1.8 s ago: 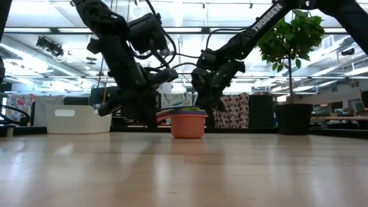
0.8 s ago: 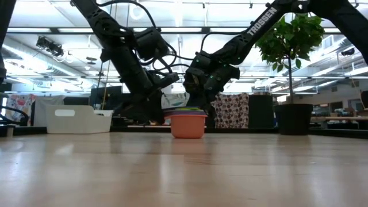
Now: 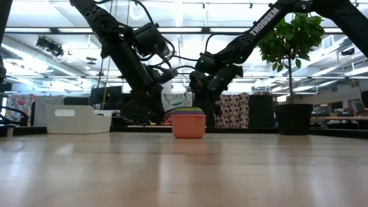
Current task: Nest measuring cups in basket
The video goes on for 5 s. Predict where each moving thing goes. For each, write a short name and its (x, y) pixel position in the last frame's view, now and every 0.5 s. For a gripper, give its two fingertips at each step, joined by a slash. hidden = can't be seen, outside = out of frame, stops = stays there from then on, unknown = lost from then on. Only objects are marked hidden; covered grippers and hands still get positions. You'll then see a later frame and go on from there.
stack of colorful measuring cups: (187, 122) (187, 122) (187, 122) (187, 122) (187, 122) (188, 122) (192, 120) (198, 122) stops
small purple measuring cup: (184, 111) (184, 111) (184, 111) (184, 111) (184, 111) (184, 110) (187, 109) (193, 110) stops
robot's left gripper: (163, 117)/(164, 117) (161, 100)/(162, 99) (153, 106)/(162, 100) (151, 108)/(163, 100) (158, 114)/(169, 106) (164, 118)/(175, 110) (168, 120)/(178, 111) (171, 112)/(181, 102) (154, 118)/(166, 109) (163, 108)/(173, 101) (172, 104)/(181, 96)
robot's right gripper: (190, 115)/(190, 115) (198, 82)/(198, 82) (205, 56)/(205, 56) (207, 58)/(207, 58) (212, 61)/(212, 61) (213, 61)/(213, 61) (213, 61)/(213, 61) (220, 64)/(220, 64) (223, 62)/(223, 62) (221, 89)/(221, 89) (202, 126)/(202, 126)

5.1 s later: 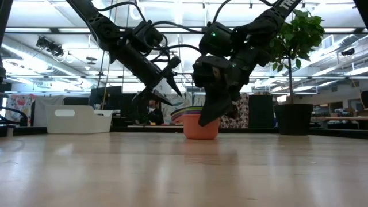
small purple measuring cup: (194, 110) (195, 109) (160, 121) hidden hidden hidden hidden hidden hidden hidden hidden
robot's left gripper: (173, 104)/(182, 96) (178, 117)/(188, 108) (186, 112)/(195, 101) (190, 107)/(198, 96) (178, 120)/(188, 110) (186, 115)/(195, 103) (169, 105)/(178, 96) (114, 47)/(123, 30) (12, 20)/outside outside outside
robot's right gripper: (201, 125)/(201, 125) (213, 132)/(213, 132) (219, 136)/(219, 136) (218, 134)/(218, 134) (213, 127)/(213, 128) (201, 118)/(201, 118) (205, 81)/(205, 81) (226, 52)/(226, 52) stops

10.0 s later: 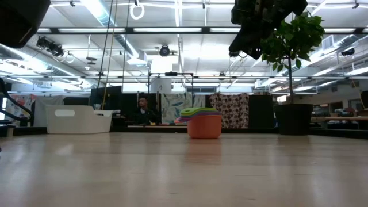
small purple measuring cup: hidden hidden (129, 88) (174, 83) (182, 76) (197, 82) (207, 94) (209, 103) (205, 107) (204, 110) (204, 111)
robot's left gripper: outside (1, 106)/(2, 105) (152, 85)/(153, 85) (181, 68)/(182, 67) (166, 75)/(166, 75) (180, 87)/(179, 87) (193, 100)/(192, 100) (196, 104)/(194, 105) (191, 106)/(189, 107) stops

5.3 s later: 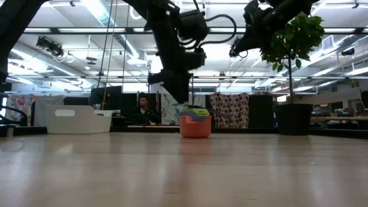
stack of colorful measuring cups: (195, 123) (195, 123) (195, 123) (195, 123) (198, 123) (209, 123) (207, 123) (207, 123) (207, 123) (205, 122) (203, 122)
small purple measuring cup: (204, 112) (204, 112) (204, 112) (204, 112) (205, 112) (212, 112) (212, 112) (212, 112) (212, 112) (208, 112) (207, 112)
robot's left gripper: (187, 101)/(183, 104) (181, 84)/(181, 84) (171, 112)/(171, 112) (173, 123)/(173, 123) (175, 132)/(175, 132) (196, 123)/(196, 123) (201, 118)/(201, 118) (199, 120)/(199, 120) (200, 120)/(200, 119) (208, 114)/(208, 113) (182, 129)/(182, 129)
robot's right gripper: (234, 52)/(234, 52) (237, 67)/(237, 67) (232, 94)/(232, 94) (225, 111)/(225, 111) (224, 117)/(224, 117) (223, 116)/(223, 116) (219, 114)/(219, 114) (230, 120)/(230, 120) (229, 119)/(229, 119) (221, 115)/(221, 115) (223, 113)/(224, 114)

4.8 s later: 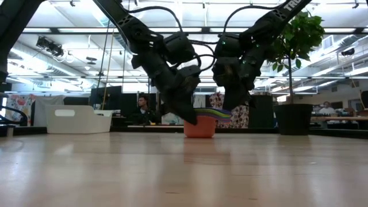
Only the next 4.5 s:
robot's left gripper: (197, 122)/(197, 122) (178, 131)/(179, 130) (178, 130)/(179, 129) (179, 129)/(179, 128) (179, 129)/(179, 128) (179, 129)/(179, 128) (179, 129)/(179, 128) (178, 130)/(179, 128) (175, 131)/(176, 130) (175, 131)/(176, 130)
robot's right gripper: (223, 113)/(223, 113) (223, 107)/(224, 111) (224, 86)/(227, 100) (234, 100)/(237, 112) (223, 103)/(225, 114) (221, 99)/(221, 100) (221, 103)/(222, 109) (212, 73)/(210, 92) (222, 79)/(223, 99) (229, 102)/(236, 120)

